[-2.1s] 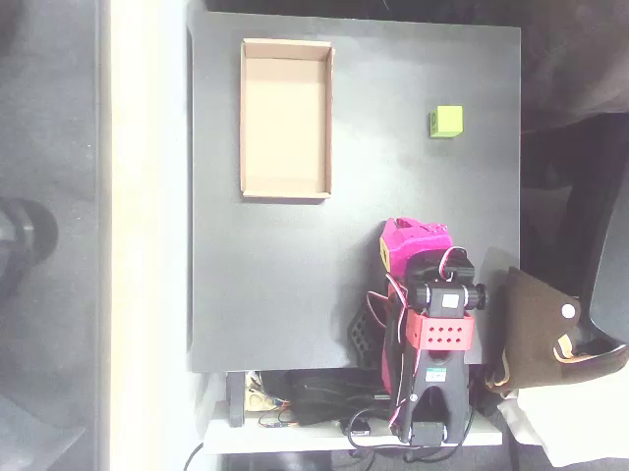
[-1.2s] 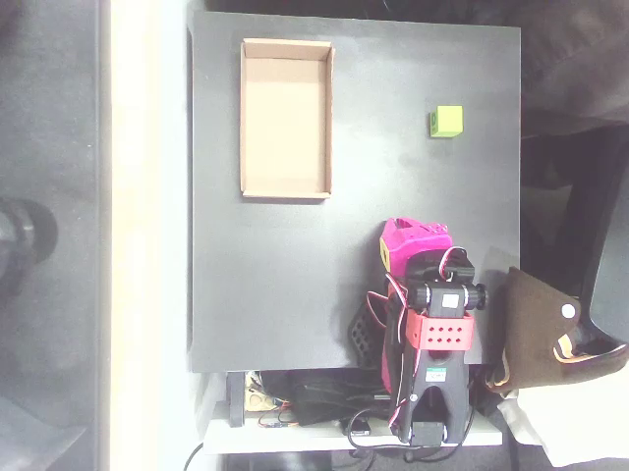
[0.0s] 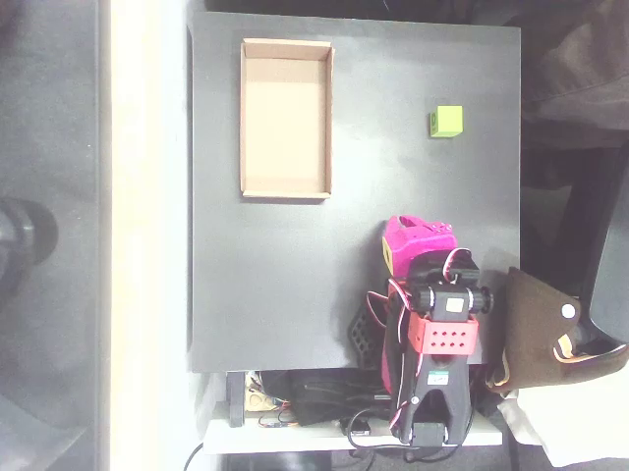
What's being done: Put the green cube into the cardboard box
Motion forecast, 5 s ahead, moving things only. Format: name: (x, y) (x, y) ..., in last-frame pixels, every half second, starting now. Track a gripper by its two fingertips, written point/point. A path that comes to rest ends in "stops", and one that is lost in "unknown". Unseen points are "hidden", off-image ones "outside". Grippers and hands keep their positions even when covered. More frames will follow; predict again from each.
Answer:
gripper: (397, 220)/(397, 220) (421, 178)/(421, 178) (450, 96)/(450, 96) (496, 23)/(496, 23) (471, 32)/(471, 32) (451, 67)/(493, 70) (429, 110)/(471, 113) (422, 122)/(463, 125) (422, 123)/(462, 126) (422, 123)/(461, 126) (422, 125)/(440, 126)

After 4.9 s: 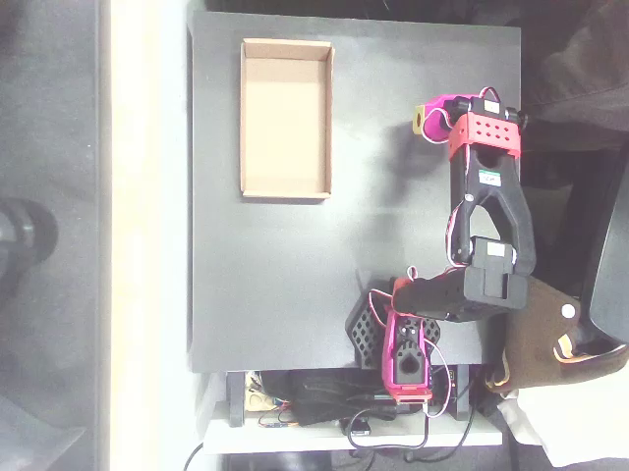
green cube: hidden hidden (466, 87) (407, 85) (348, 82) (288, 87) (281, 116) hidden (286, 132) (286, 132) hidden
gripper: (422, 125)/(440, 126) (423, 125)/(441, 126) (449, 84)/(469, 86) (468, 49)/(493, 50) (380, 45)/(406, 38) (269, 91)/(290, 75) (269, 123)/(285, 109) (277, 143)/(292, 130) (278, 145)/(293, 133) (278, 145)/(306, 122) (268, 119)/(300, 93)

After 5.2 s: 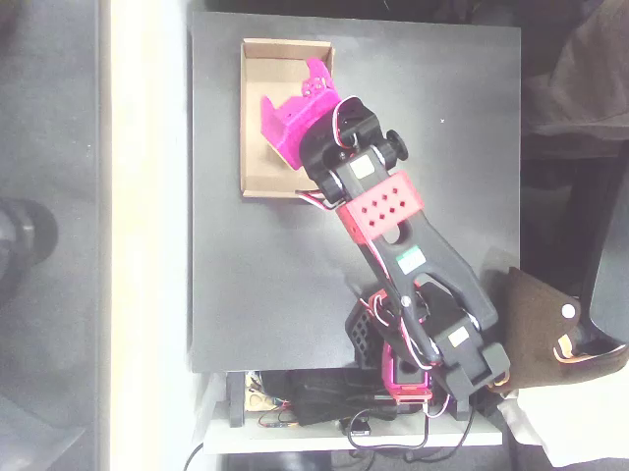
gripper: (267, 95)/(303, 67) (304, 16)/outside outside (466, 76)/(493, 74) (423, 135)/(438, 134) (407, 156)/(408, 156) (403, 168)/(403, 168) (397, 188)/(397, 188) (391, 224)/(391, 224) stops

